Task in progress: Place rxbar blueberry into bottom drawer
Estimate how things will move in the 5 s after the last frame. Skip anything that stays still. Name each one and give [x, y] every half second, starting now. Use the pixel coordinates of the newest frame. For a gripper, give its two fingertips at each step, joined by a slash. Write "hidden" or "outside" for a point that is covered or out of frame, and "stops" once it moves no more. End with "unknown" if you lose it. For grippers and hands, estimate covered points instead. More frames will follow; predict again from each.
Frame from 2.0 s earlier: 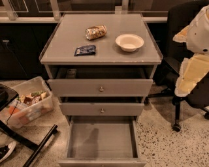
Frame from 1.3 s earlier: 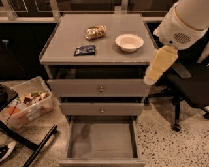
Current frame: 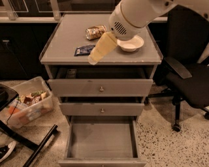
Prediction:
dark blue snack bar: [85, 51] [85, 51] [85, 51] [85, 51] [85, 51] [85, 51] [85, 51] [85, 51] [86, 51] [88, 49] [90, 50]
robot gripper: [91, 63]/[112, 27] [93, 63]/[112, 31] [90, 62]/[108, 33] [86, 59]/[103, 34] [81, 56]/[98, 35] [77, 55]/[93, 35] [76, 56]/[91, 38] [78, 57]/[90, 41] [81, 55]/[87, 45] [84, 52]/[87, 46] [88, 53]/[90, 47]

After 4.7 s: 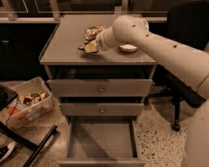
dark blue snack bar: [89, 48] [91, 51] [99, 67] [106, 101] [110, 113] [110, 116] [111, 126] [106, 129] [101, 130] [101, 132] [103, 137]
robot gripper: [86, 51]/[88, 45] [88, 55]/[91, 48] [97, 71]/[99, 64] [105, 105]/[107, 99] [109, 117]/[110, 111] [109, 120]/[110, 114] [109, 128]/[111, 123] [105, 131]/[107, 127] [100, 132]/[102, 129] [100, 134]/[102, 130] [101, 139]/[103, 136]

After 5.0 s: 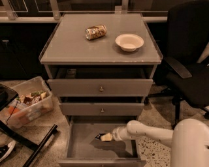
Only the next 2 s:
dark blue snack bar: [103, 137] [101, 144] [99, 148] [99, 147] [99, 145]
robot gripper: [101, 139]/[103, 136] [100, 146]/[102, 142] [97, 149]/[100, 146] [97, 149]/[100, 145] [97, 147]/[103, 141]

